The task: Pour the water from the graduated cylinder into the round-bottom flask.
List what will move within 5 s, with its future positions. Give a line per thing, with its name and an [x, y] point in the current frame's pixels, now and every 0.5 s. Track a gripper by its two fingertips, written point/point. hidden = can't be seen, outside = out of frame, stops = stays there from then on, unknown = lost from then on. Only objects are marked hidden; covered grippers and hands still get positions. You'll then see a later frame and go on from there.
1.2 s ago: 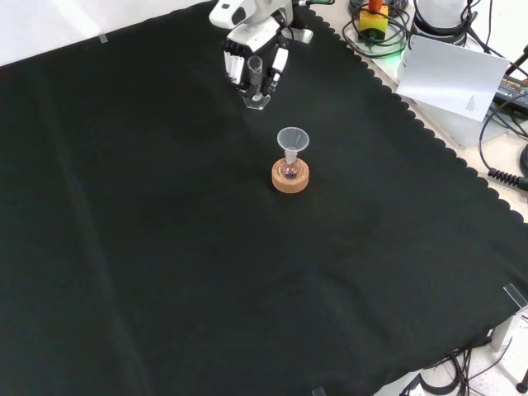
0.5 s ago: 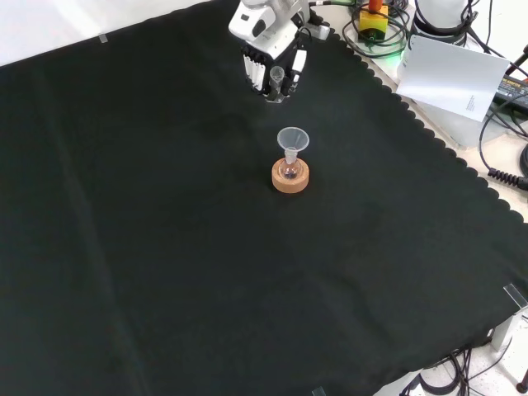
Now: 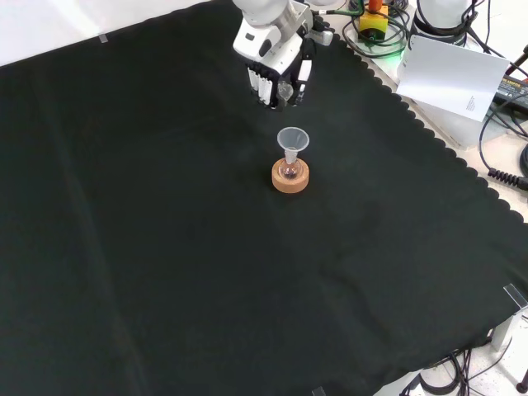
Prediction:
clear graduated cylinder: [282, 88] [283, 93] [284, 95] [286, 96] [287, 98] stops
robot gripper: [274, 94]/[291, 92] [276, 99]/[293, 95] [277, 100]/[294, 96] [279, 101]/[295, 97] [280, 102]/[296, 98] [280, 103]/[297, 99] [281, 104]/[298, 100] [282, 103]/[298, 98] stops

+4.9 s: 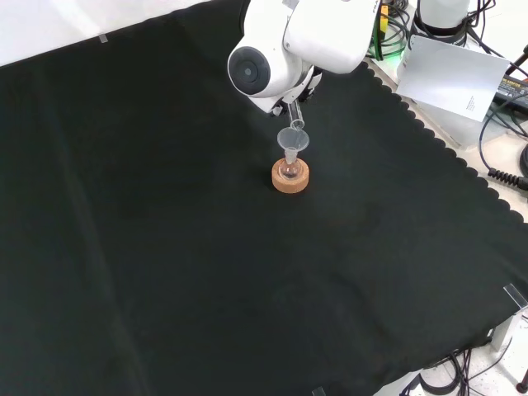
clear graduated cylinder: [291, 99] [290, 97] [292, 99] [292, 99] [292, 97] [291, 96] [289, 94] [292, 96] [290, 97] [281, 92] [276, 90]
robot gripper: [283, 100]/[299, 96] [282, 98]/[299, 94] [284, 99]/[300, 95] [284, 98]/[300, 94] [283, 97]/[300, 93] [282, 95]/[299, 91] [281, 94]/[297, 90] [283, 97]/[300, 92] [282, 98]/[298, 94] [273, 96]/[290, 92] [267, 94]/[285, 91]

